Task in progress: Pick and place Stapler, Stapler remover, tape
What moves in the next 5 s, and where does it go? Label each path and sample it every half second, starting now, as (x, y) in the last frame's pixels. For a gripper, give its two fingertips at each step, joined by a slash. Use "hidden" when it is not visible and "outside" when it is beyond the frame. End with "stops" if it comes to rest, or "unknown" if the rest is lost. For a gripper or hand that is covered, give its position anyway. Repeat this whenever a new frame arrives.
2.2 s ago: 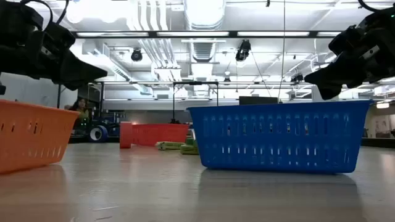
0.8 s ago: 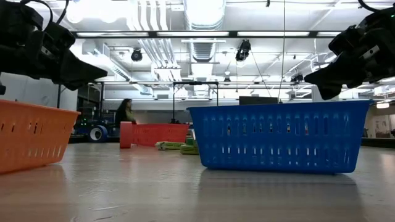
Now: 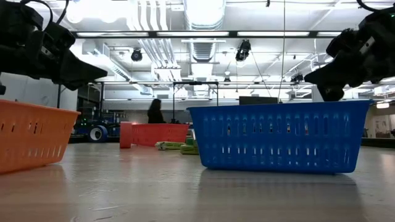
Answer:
robot's right gripper: (305, 79)/(305, 79) (303, 72)/(303, 72) (306, 58)/(306, 58) (297, 70)/(297, 70) (290, 94)/(290, 102) (286, 94)/(284, 97) (287, 99)/(283, 99) (285, 123)/(279, 121) (291, 137)/(283, 133) (295, 142)/(289, 139) (294, 142)/(292, 141)

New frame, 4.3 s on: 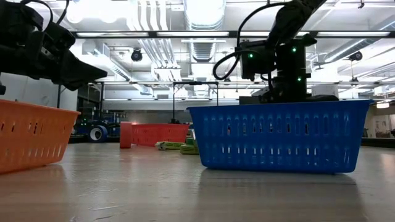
purple and white stapler: hidden hidden hidden (264, 97) (275, 85) (279, 93) (279, 112) (278, 133) (272, 150) stops
robot's right gripper: (297, 142)/(290, 138) (294, 142)/(291, 141) (279, 130)/(278, 129) (244, 78)/(242, 79) (264, 68)/(262, 71) (268, 89)/(266, 91) (274, 103)/(272, 105) (263, 89)/(258, 95) (245, 97)/(242, 94) (256, 123)/(251, 119) (253, 130)/(248, 126)

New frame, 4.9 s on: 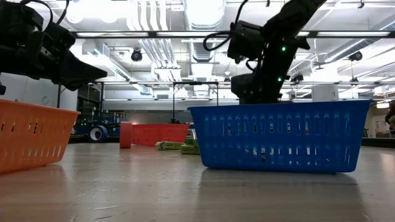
dark blue stapler: hidden hidden hidden hidden hidden hidden hidden (230, 54) (281, 64) (290, 87) (282, 107)
robot's right gripper: (252, 130)/(248, 125) (253, 133)/(250, 129) (251, 135)/(248, 132) (252, 137)/(250, 134) (253, 145)/(252, 143) (248, 138)/(247, 137) (243, 125)/(243, 124) (238, 65)/(237, 66) (300, 47)/(299, 50) (305, 73)/(304, 76) (295, 75)/(292, 84)

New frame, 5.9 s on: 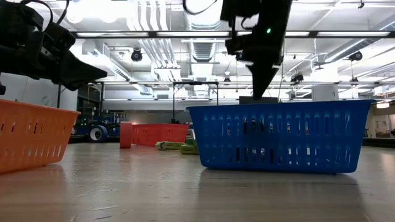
light blue stapler: hidden hidden hidden hidden hidden hidden hidden hidden hidden (249, 77) (276, 64)
robot's right gripper: (257, 98)/(259, 96) (263, 111)/(270, 108) (272, 127)/(277, 125) (278, 130)/(284, 128) (272, 131)/(281, 129) (279, 137)/(286, 135) (282, 136)/(282, 136) (274, 134)/(274, 134) (255, 112)/(255, 112) (240, 61)/(240, 61) (278, 52)/(278, 52)

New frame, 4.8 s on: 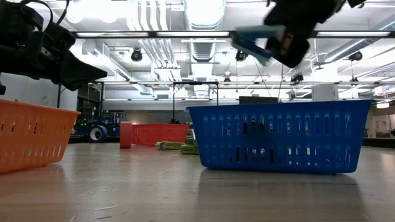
light blue stapler: (257, 42) (304, 98) (296, 105) (291, 112) (296, 135) (299, 146) stops
robot's right gripper: (264, 29)/(264, 29) (302, 81)/(302, 81) (295, 84)/(295, 84) (290, 95)/(290, 95) (279, 89)/(281, 101) (231, 60)/(232, 74) (214, 72)/(216, 78) (213, 77)/(215, 80) (218, 86)/(220, 89) (221, 87)/(221, 88) (226, 59)/(226, 59)

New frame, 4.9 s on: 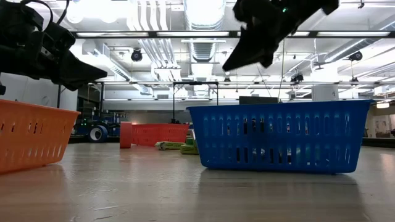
robot's left gripper: (104, 81)/(104, 81) (104, 81)/(104, 81) (104, 81)/(104, 81) (104, 81)/(104, 81) (104, 81)/(104, 81) (106, 76)/(106, 76) (106, 39)/(106, 38) (112, 65)/(112, 65) (105, 67)/(107, 73) (98, 90)/(99, 98) (98, 107)/(94, 115)
robot's right gripper: (225, 69)/(225, 69) (245, 30)/(245, 30) (290, 38)/(290, 38) (305, 59)/(305, 59) stops

